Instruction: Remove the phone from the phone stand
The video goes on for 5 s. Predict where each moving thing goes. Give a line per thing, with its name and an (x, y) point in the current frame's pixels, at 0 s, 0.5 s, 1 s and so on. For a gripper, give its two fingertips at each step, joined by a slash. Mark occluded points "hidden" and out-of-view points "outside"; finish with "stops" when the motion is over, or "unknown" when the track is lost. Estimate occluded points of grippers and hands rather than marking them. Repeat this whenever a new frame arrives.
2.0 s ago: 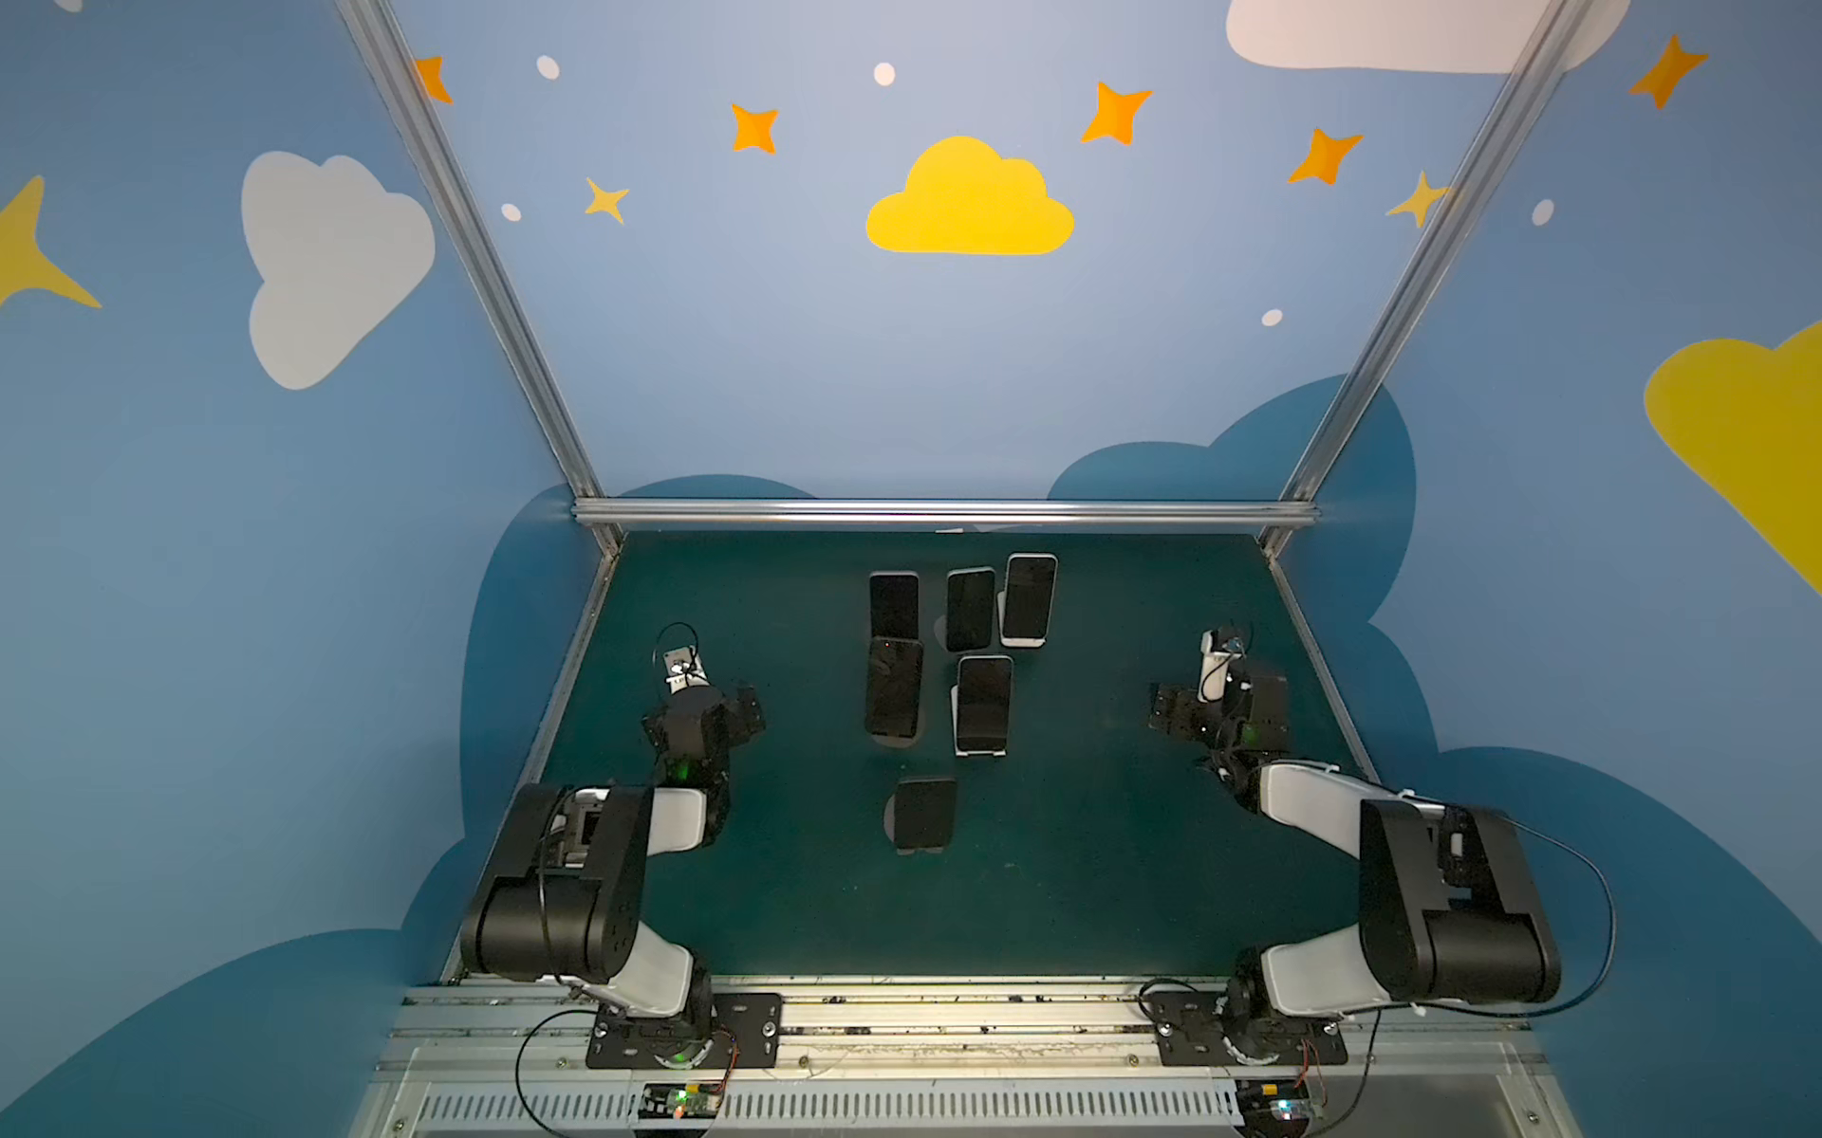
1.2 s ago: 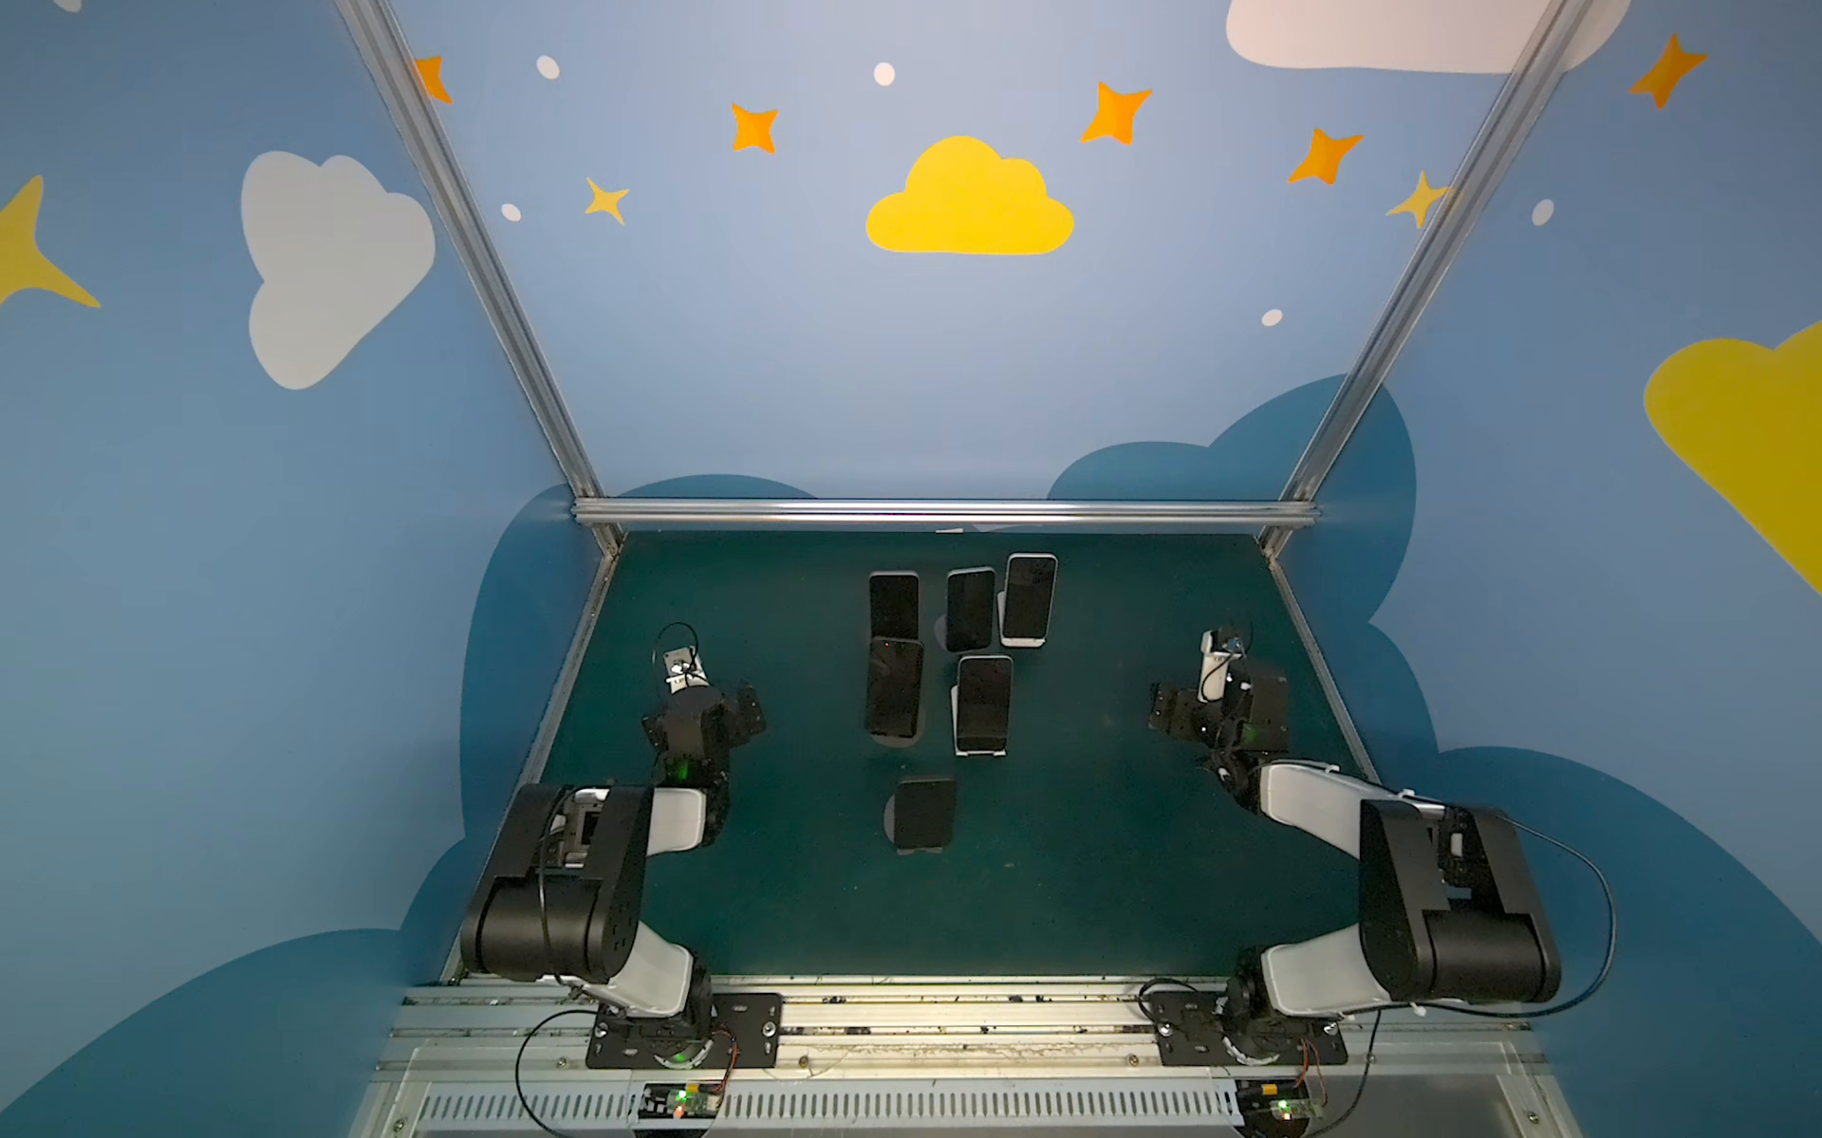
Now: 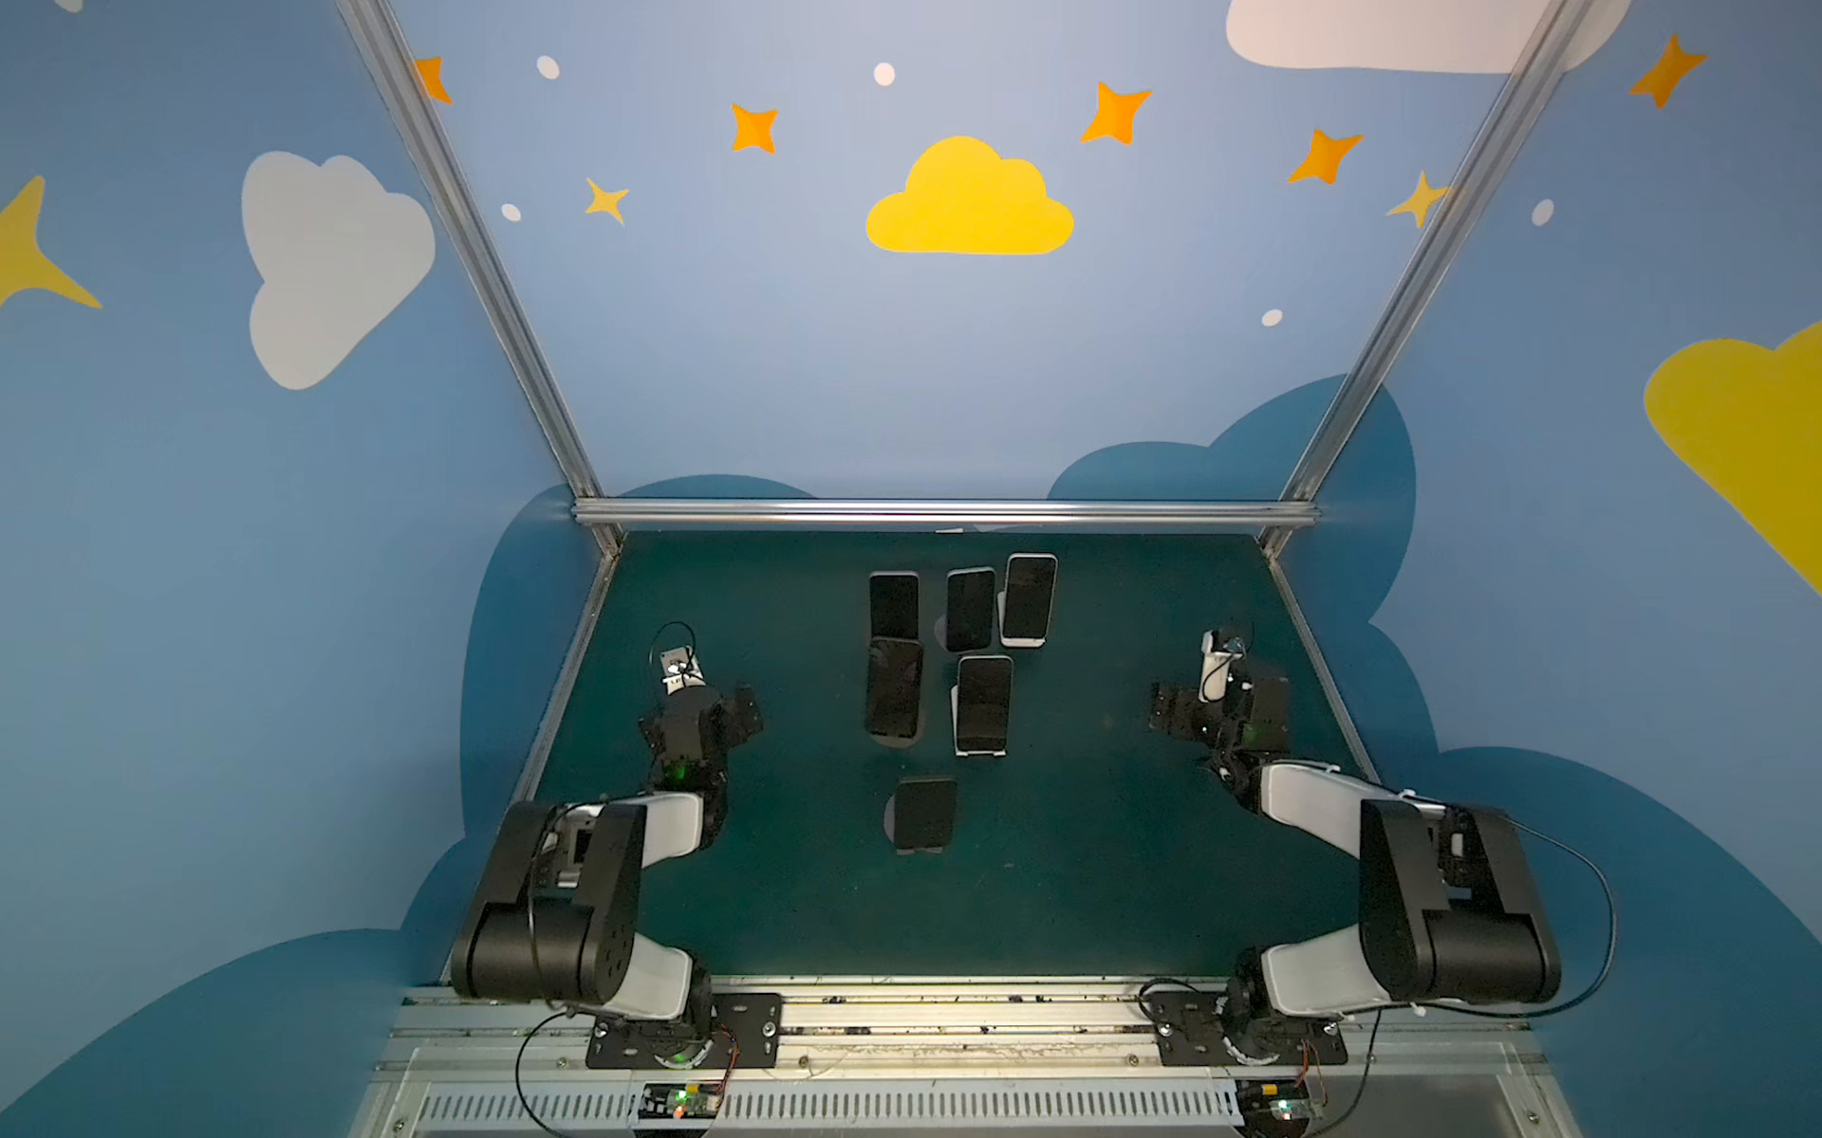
left gripper: (643, 717)/(746, 688) (651, 672)/(732, 669) (659, 627)/(717, 649) (671, 605)/(717, 641) (692, 609)/(736, 644) (708, 606)/(748, 641) (715, 607)/(752, 642) (721, 608)/(756, 643) stops
right gripper: (1153, 720)/(1159, 686) (1156, 702)/(1168, 666) (1160, 685)/(1178, 646) (1149, 690)/(1170, 647) (1066, 744)/(1084, 691) (955, 795)/(974, 736) (915, 811)/(941, 754) (876, 827)/(907, 772) (852, 827)/(886, 777) stops

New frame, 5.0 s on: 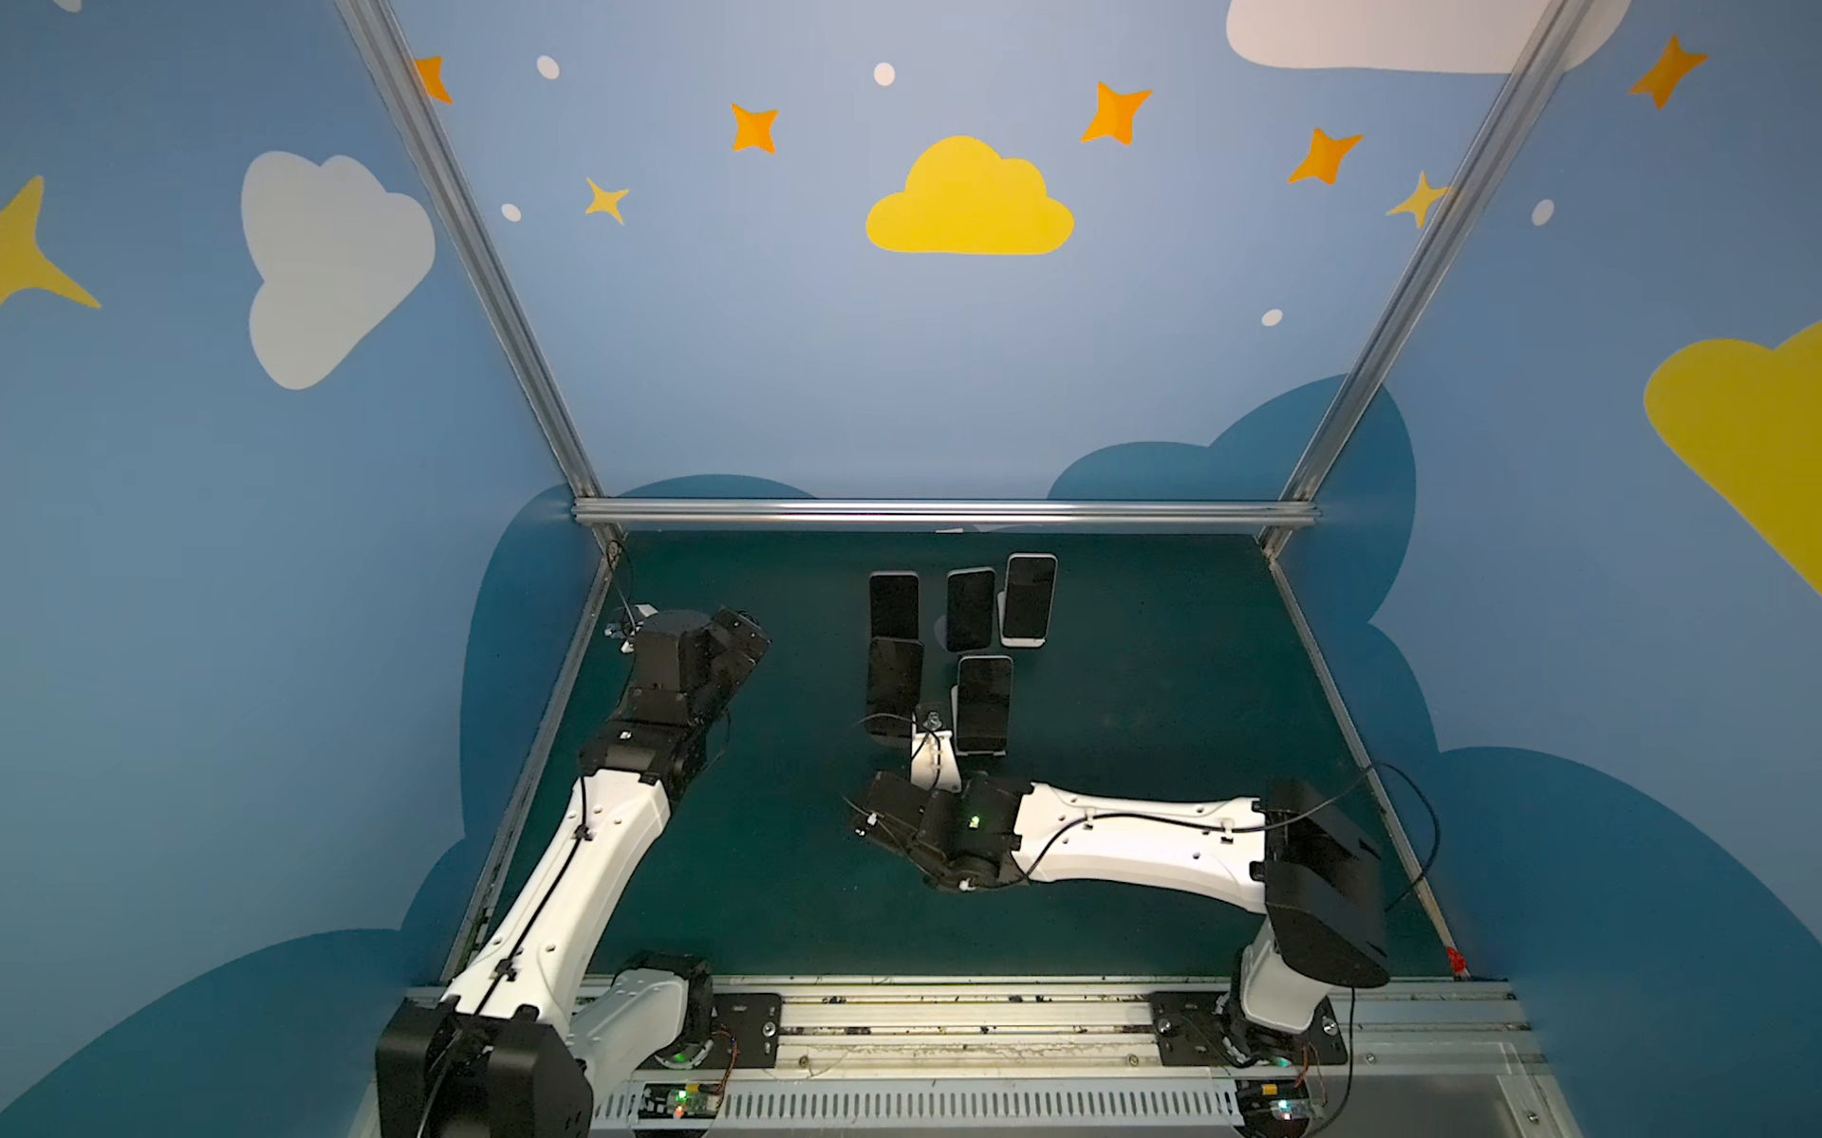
black phone: hidden hidden hidden hidden (1113, 765) (1130, 711) (1153, 671) (1158, 658) (1141, 657) (1133, 669) (1131, 681)
left gripper: (734, 609)/(766, 643) (737, 612)/(769, 643) (748, 609)/(778, 643) (759, 606)/(787, 643) (765, 601)/(793, 638) (771, 600)/(797, 635) stops
right gripper: (857, 828)/(888, 782) (854, 845)/(880, 797) (902, 824)/(929, 775) (950, 802)/(978, 754) (1067, 772)/(1103, 731) (1107, 709)/(1149, 691) (1130, 653)/(1175, 649) (1133, 629)/(1181, 628) (1116, 620)/(1166, 620) (1107, 626)/(1159, 626) (1104, 635)/(1156, 634)

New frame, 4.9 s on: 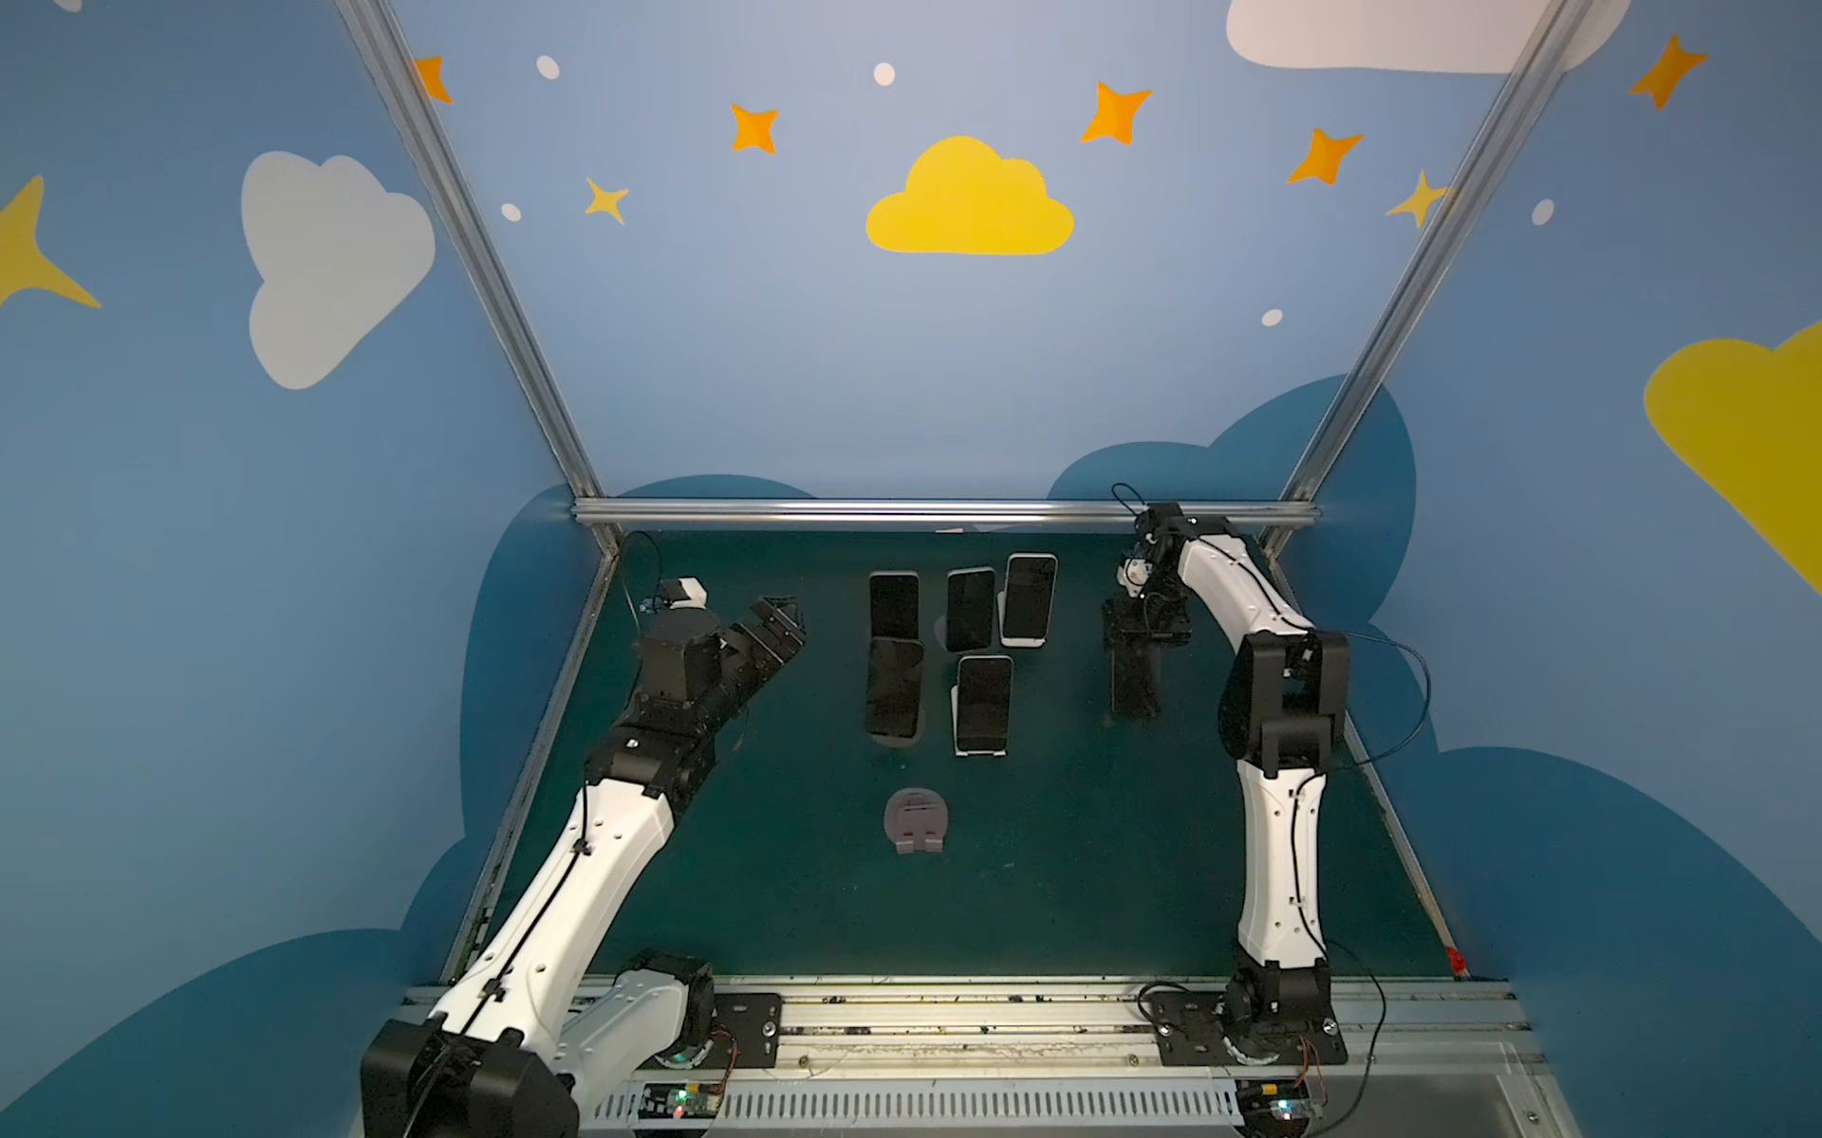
left gripper: (780, 597)/(806, 632) (780, 597)/(806, 632) (780, 597)/(806, 632) (797, 606)/(818, 648) (834, 720)/(850, 773) (959, 801)/(982, 870) (1027, 837)/(1078, 924) (989, 836)/(1042, 902) (958, 821)/(994, 868) (933, 814)/(963, 856) (897, 811)/(928, 853)
right gripper: (1107, 632)/(1159, 632) (1096, 643)/(1150, 640) (1089, 641)/(1150, 640) (1096, 623)/(1165, 626) (1122, 665)/(1151, 633) (1137, 695)/(1153, 649) stops

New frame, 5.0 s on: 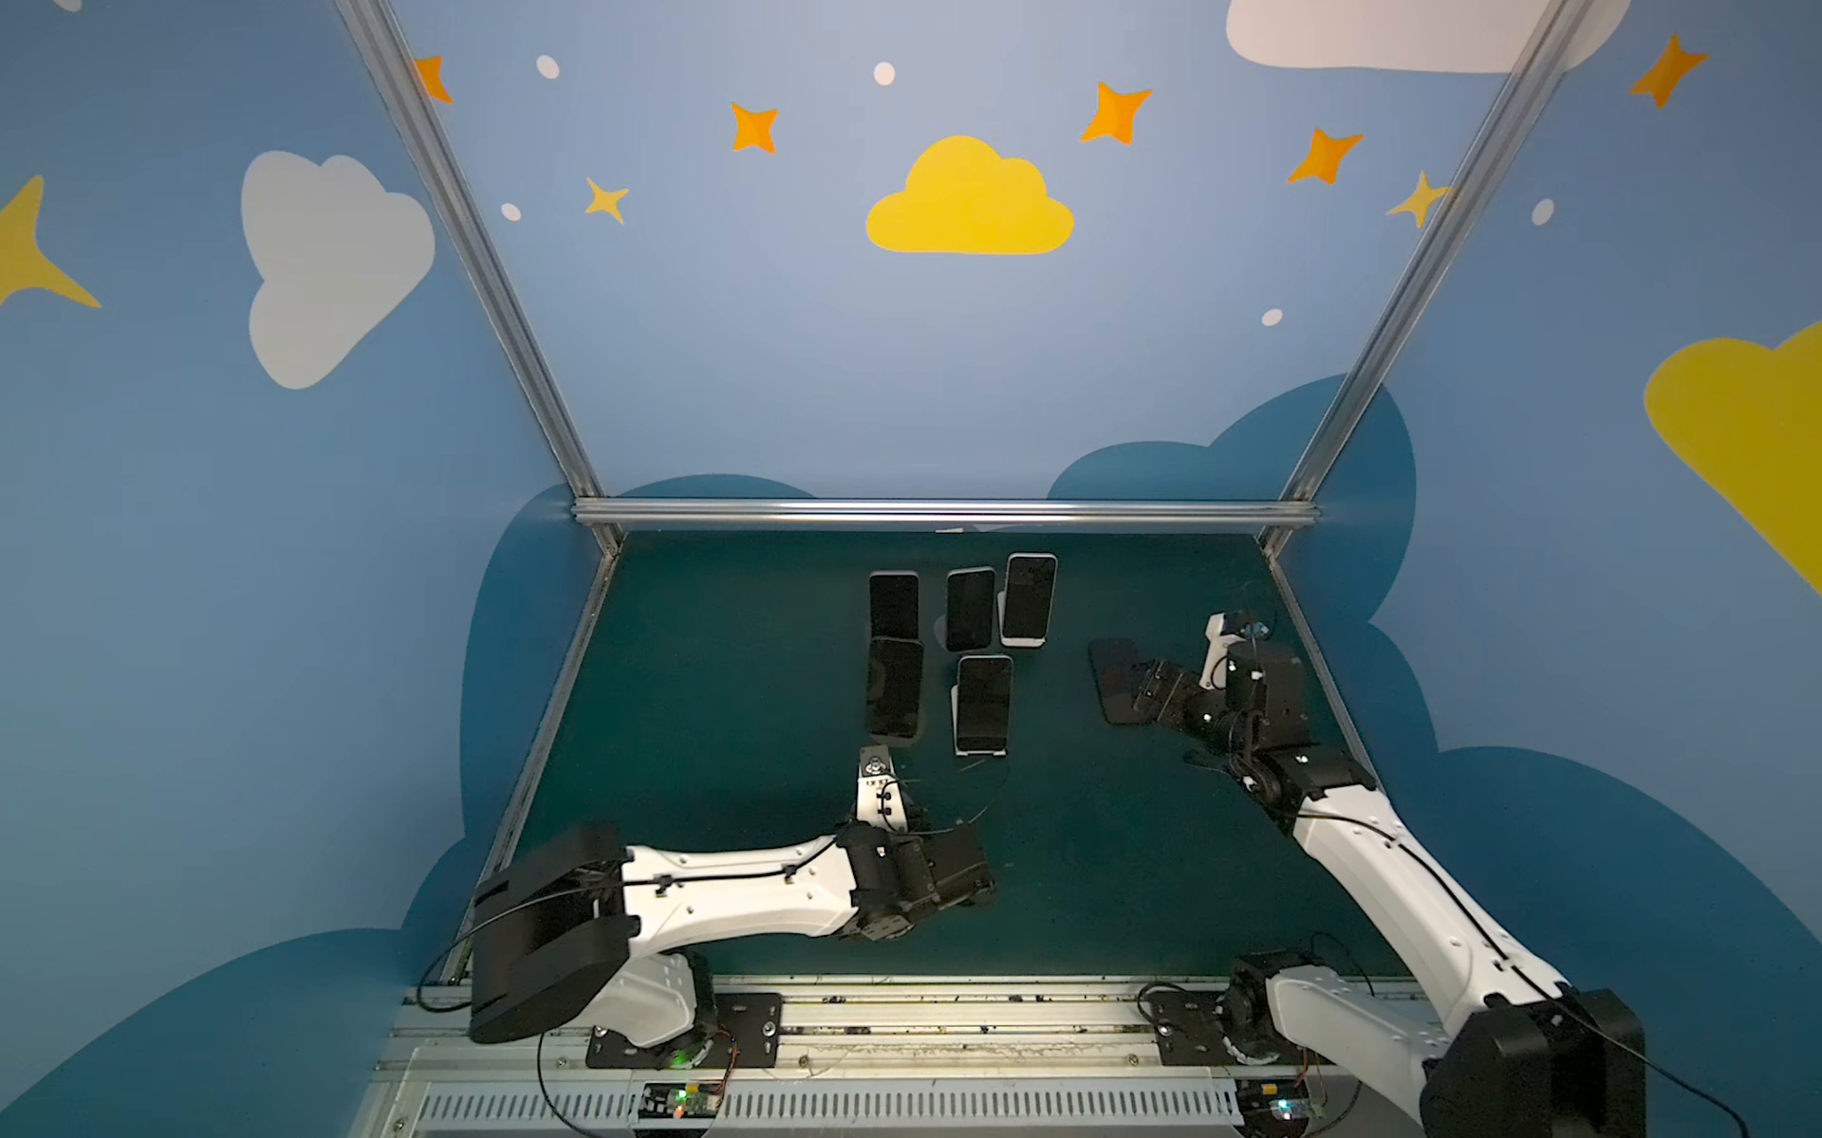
round purple phone stand: (883, 819) (806, 805) (752, 752) (754, 655) (757, 617) (789, 604) (814, 604) stops
left gripper: (897, 811)/(928, 853) (817, 803)/(851, 838) (761, 753)/(795, 778) (749, 639)/(778, 641) (749, 600)/(774, 600) (778, 591)/(801, 591) (800, 591)/(825, 591) (797, 600)/(842, 602) (787, 540)/(838, 538) (775, 585)/(808, 620) (715, 587)/(755, 631)
right gripper: (1136, 706)/(1153, 660) (1132, 706)/(1149, 660) (1123, 707)/(1143, 661) (1114, 714)/(1134, 671) (1113, 714)/(1133, 671) (1111, 716)/(1131, 676) (1110, 719)/(1130, 677) (1110, 718)/(1130, 677) (1110, 714)/(1130, 672) (1089, 730)/(1101, 677) (1114, 722)/(1136, 673)

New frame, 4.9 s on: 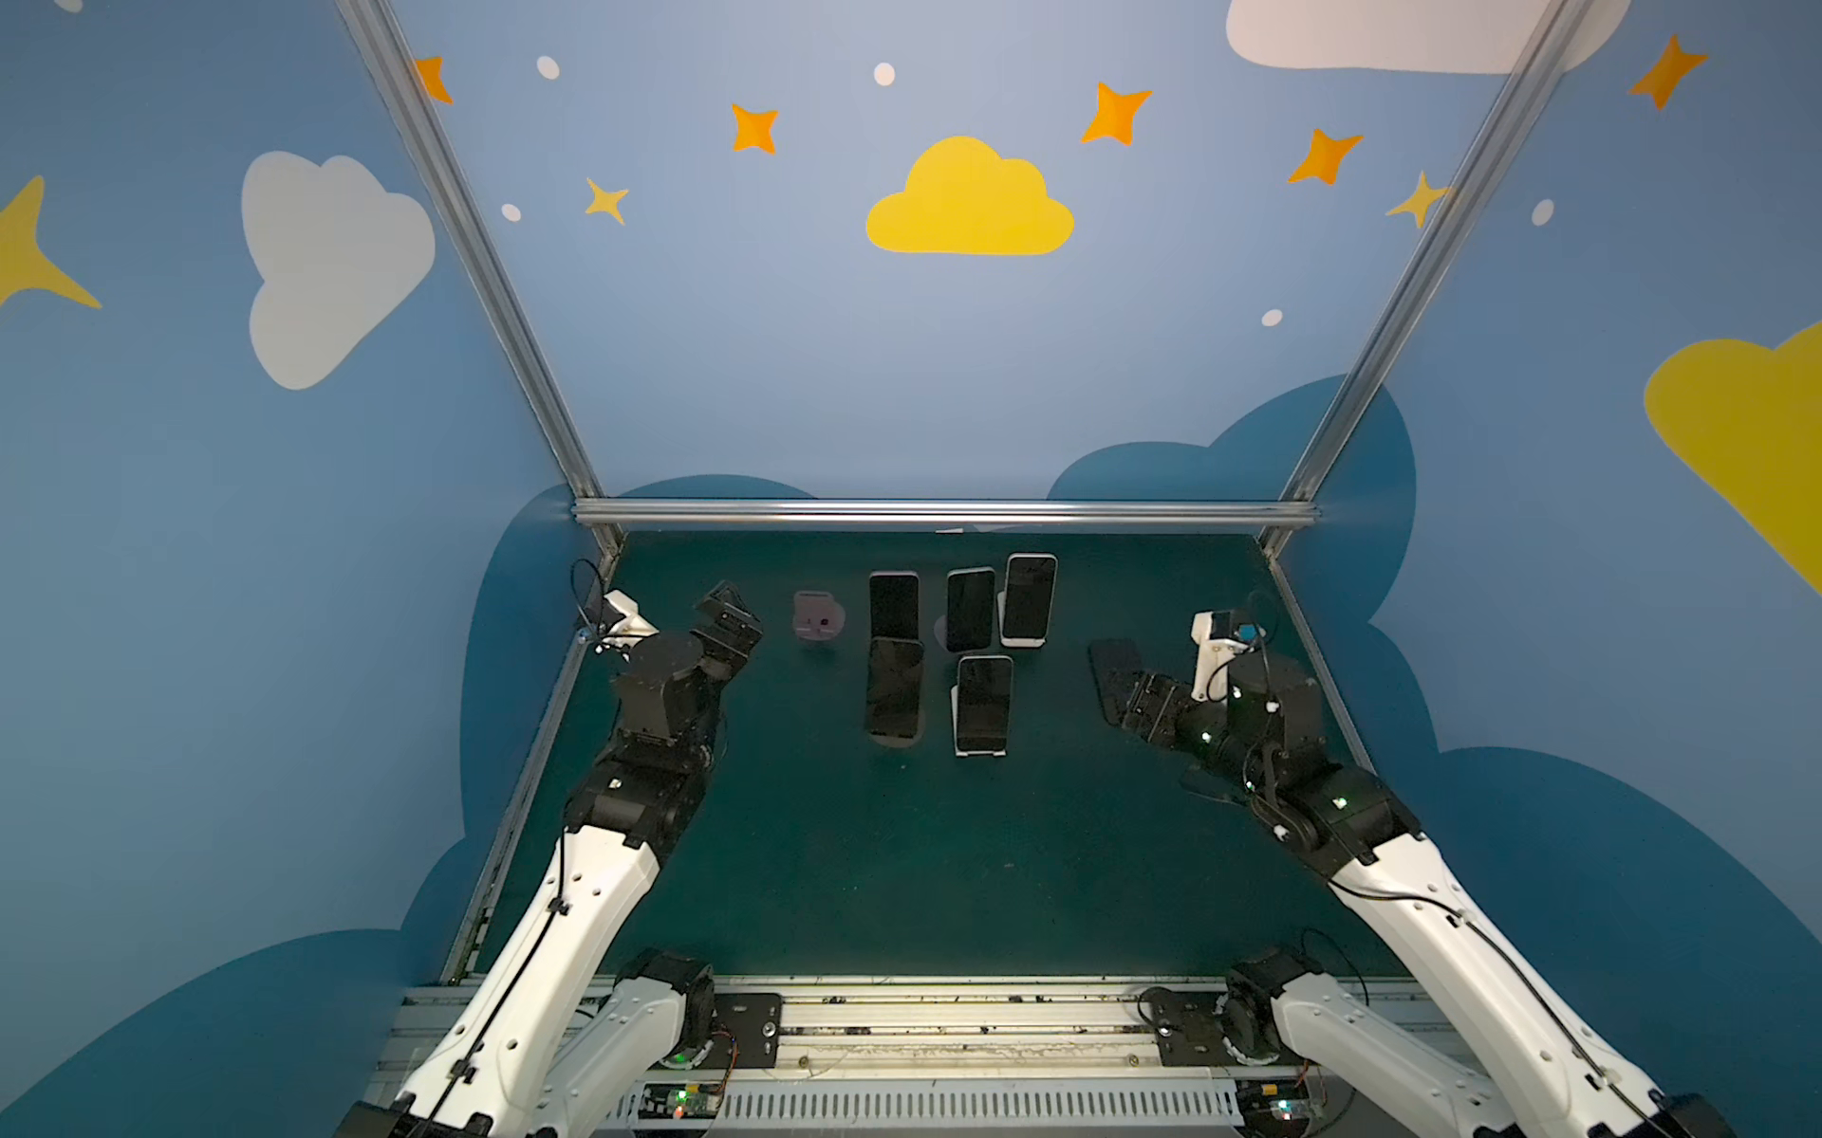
left gripper: (717, 586)/(757, 632) (699, 593)/(744, 625) (695, 597)/(740, 620) (724, 583)/(766, 604) (746, 572)/(786, 592) (746, 567)/(787, 585) stops
right gripper: (1116, 723)/(1139, 674) (1102, 718)/(1121, 665) (1036, 723)/(1045, 666) (990, 705)/(1004, 651) (952, 690)/(980, 643) (948, 685)/(997, 656) (950, 683)/(1009, 671) (953, 683)/(1011, 676) stops

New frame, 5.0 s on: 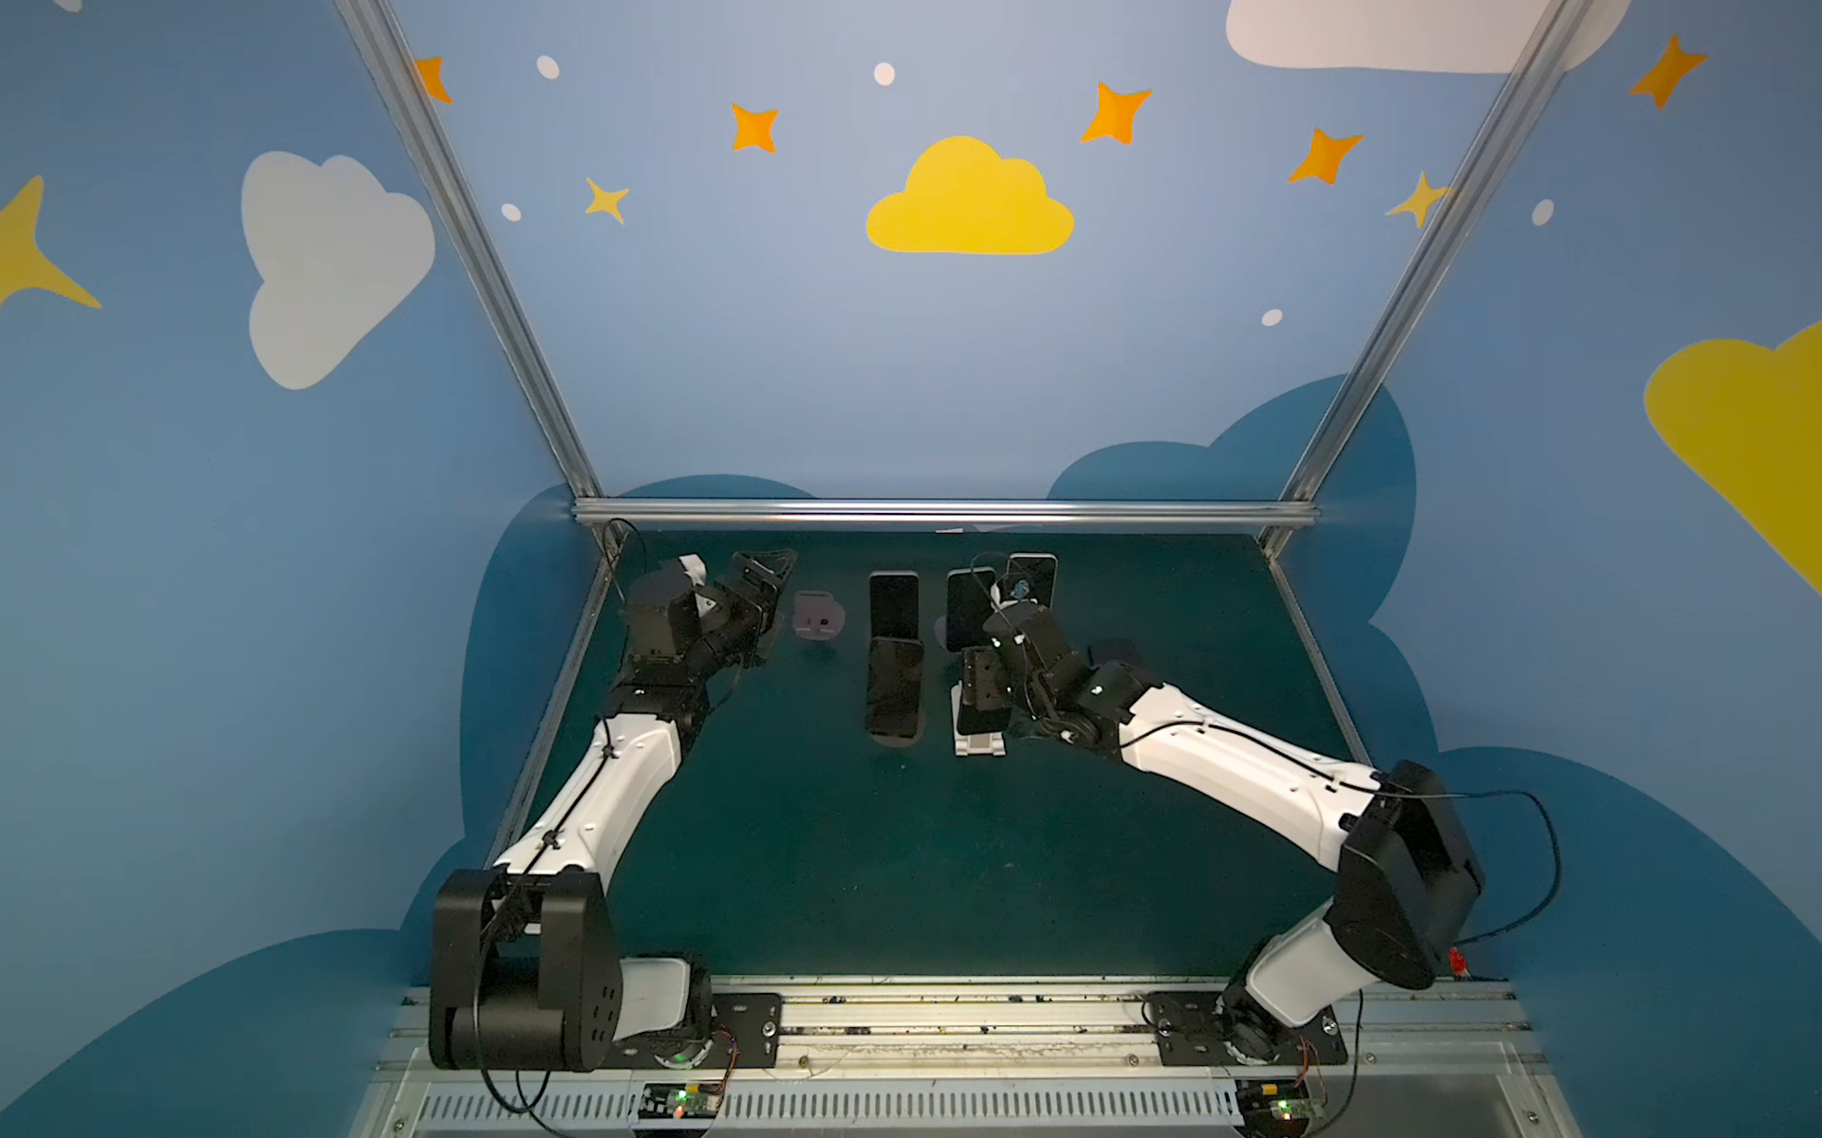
silver-edged black phone: (985, 688) (1018, 681) (1097, 678) (1166, 674) (1189, 668) (1196, 663) (1196, 663) (1193, 681) (1190, 688) (1183, 688) (1176, 683)
left gripper: (743, 555)/(789, 572) (764, 560)/(810, 569) (777, 562)/(823, 576) (778, 562)/(824, 579) (769, 560)/(814, 575) (760, 560)/(805, 572) (756, 558)/(801, 572) (754, 558)/(800, 572) (759, 558)/(805, 572) (772, 560)/(817, 576) (795, 565)/(839, 586)
right gripper: (959, 674)/(1014, 669) (993, 670)/(1044, 664) (1071, 663)/(1122, 659) (1139, 655)/(1190, 653) (1161, 643)/(1213, 642) (1167, 631)/(1221, 631) (1167, 625)/(1221, 625) (1165, 631)/(1219, 631) (1158, 633)/(1215, 633) (1149, 633)/(1210, 633) (1138, 629)/(1207, 629)

